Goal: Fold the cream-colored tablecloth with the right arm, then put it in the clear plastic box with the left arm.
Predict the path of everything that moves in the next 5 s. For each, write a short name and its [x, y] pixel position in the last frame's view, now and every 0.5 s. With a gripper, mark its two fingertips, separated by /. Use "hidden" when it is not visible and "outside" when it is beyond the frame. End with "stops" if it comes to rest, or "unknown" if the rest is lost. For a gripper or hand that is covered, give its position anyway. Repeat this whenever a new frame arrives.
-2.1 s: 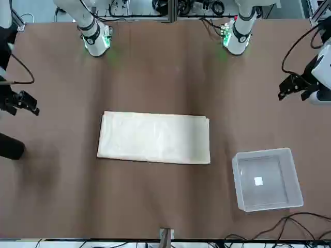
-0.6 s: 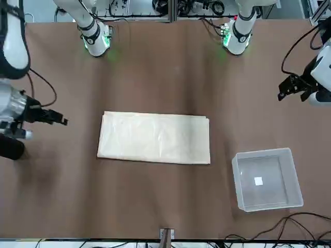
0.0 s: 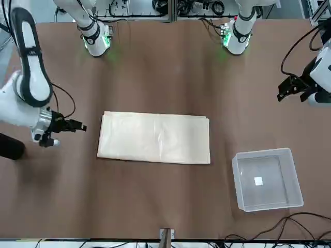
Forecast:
cream-colored tablecloth: [155, 137] [155, 137] [155, 137] [155, 137] [155, 137] [155, 137] [155, 138] [156, 139] [155, 137] [160, 135] [164, 132]
left gripper: [87, 127]/[85, 131] [95, 130]/[93, 134] [102, 133]/[101, 136] [106, 133]/[104, 135] [108, 133]/[106, 135] [108, 134]/[106, 136] [108, 135]/[107, 137] [109, 137]/[109, 139] [110, 132]/[110, 134] [125, 119]/[125, 121] [138, 107]/[137, 109]
right gripper: [278, 96]/[279, 101] [278, 96]/[279, 102] [278, 96]/[279, 102] [278, 96]/[279, 102] [277, 97]/[278, 102] [277, 97]/[278, 102] [277, 97]/[278, 102] [278, 97]/[280, 102] [276, 101]/[277, 107] stops

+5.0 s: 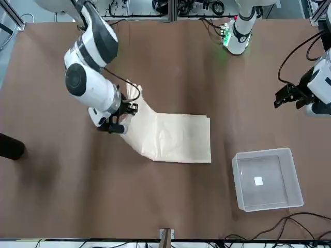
cream-colored tablecloth: [164, 132] [172, 134] [178, 134] [181, 134] [182, 134] [182, 135] [183, 137] stops
left gripper: [138, 107]/[137, 109] [156, 111]/[155, 113] [170, 112]/[169, 114] [179, 112]/[178, 114] [184, 114]/[183, 116] [188, 116]/[187, 118] [191, 118]/[190, 122] [193, 120]/[191, 127] [175, 124]/[173, 132] [142, 130]/[140, 139] [93, 122]/[91, 133]
right gripper: [274, 102]/[275, 108] [274, 102]/[275, 108] [274, 103]/[275, 108] [275, 103]/[276, 109] [275, 103]/[276, 109] [275, 103]/[276, 109] [275, 103]/[276, 109] [273, 103]/[275, 109] [256, 109]/[257, 115] [229, 120]/[230, 125] [211, 132]/[212, 137]

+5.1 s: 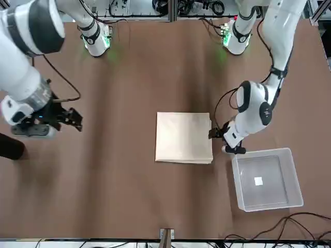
cream-colored tablecloth: [184, 137] [184, 137] [184, 137] [184, 138] [183, 138] [183, 137] [188, 133] [193, 130] [194, 129] [190, 129] [189, 129]
left gripper: [82, 119]/[81, 131] [59, 122]/[58, 132] [49, 120]/[48, 129] [45, 120]/[44, 128] [41, 120]/[39, 127] [38, 120]/[36, 126] [37, 120]/[35, 126] [36, 120]/[33, 126] [33, 120]/[31, 126] stops
right gripper: [208, 134]/[209, 139] [202, 138]/[203, 144] [201, 141]/[202, 146] [202, 141]/[203, 145] [202, 141]/[203, 144] [203, 140]/[203, 143] [207, 134]/[208, 136] [210, 128]/[210, 131] [204, 126]/[204, 129] [190, 126]/[191, 129] [182, 128]/[183, 130]

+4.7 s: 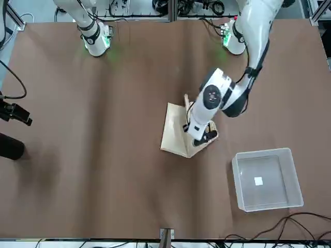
cream-colored tablecloth: [189, 129] [189, 129] [190, 130] [194, 130] [195, 129] [193, 130] [191, 135] [189, 134] [187, 131] [183, 130] [180, 128]
right gripper: [184, 127]/[185, 130] [182, 128]/[183, 131] [189, 126]/[190, 128] [199, 122]/[200, 124] [202, 116]/[203, 118] [200, 112]/[201, 114] [197, 118]/[197, 120] [189, 117]/[189, 119] [182, 115]/[181, 118] [177, 115]/[176, 119] [172, 114]/[171, 120]

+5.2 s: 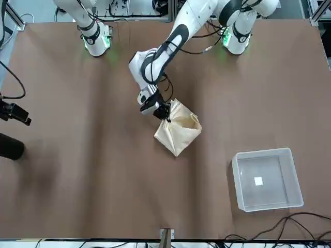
right gripper: [170, 114]/[169, 120] [166, 111]/[160, 115] [163, 107]/[152, 110] [162, 99]/[148, 100] [179, 110]/[165, 108] [198, 124]/[187, 119] [193, 130]/[188, 120] [193, 137]/[194, 130] [193, 143]/[196, 136] [188, 141]/[191, 135] [182, 139]/[185, 132]

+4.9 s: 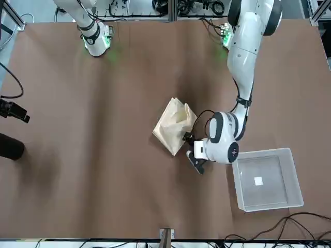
cream-colored tablecloth: [175, 126] [175, 126] [175, 126] [175, 126] [175, 126] [175, 126] [174, 125] [175, 124] [176, 122] [190, 125] [207, 128]
left gripper: [30, 117]/[27, 123] [29, 117]/[26, 123] [29, 117]/[26, 123] [29, 117]/[27, 123] [29, 117]/[27, 123] [29, 118]/[26, 125] [26, 123]/[23, 129] stops
right gripper: [183, 139]/[186, 133] [178, 135]/[181, 129] [176, 133]/[178, 127] [175, 138]/[177, 131] [174, 138]/[177, 132] [173, 136]/[175, 130] [174, 132]/[176, 128] [176, 129]/[177, 126] [178, 126]/[180, 124] [192, 129]/[194, 127] [209, 133]/[211, 131]

